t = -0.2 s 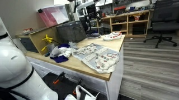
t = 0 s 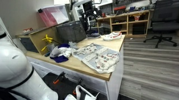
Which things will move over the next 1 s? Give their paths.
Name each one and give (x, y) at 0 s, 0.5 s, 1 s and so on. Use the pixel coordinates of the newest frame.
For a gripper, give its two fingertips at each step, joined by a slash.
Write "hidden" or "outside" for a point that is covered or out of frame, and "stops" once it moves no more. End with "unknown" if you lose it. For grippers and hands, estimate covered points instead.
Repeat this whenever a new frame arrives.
gripper: (97, 23)/(88, 25) (92, 19)/(83, 21) unknown

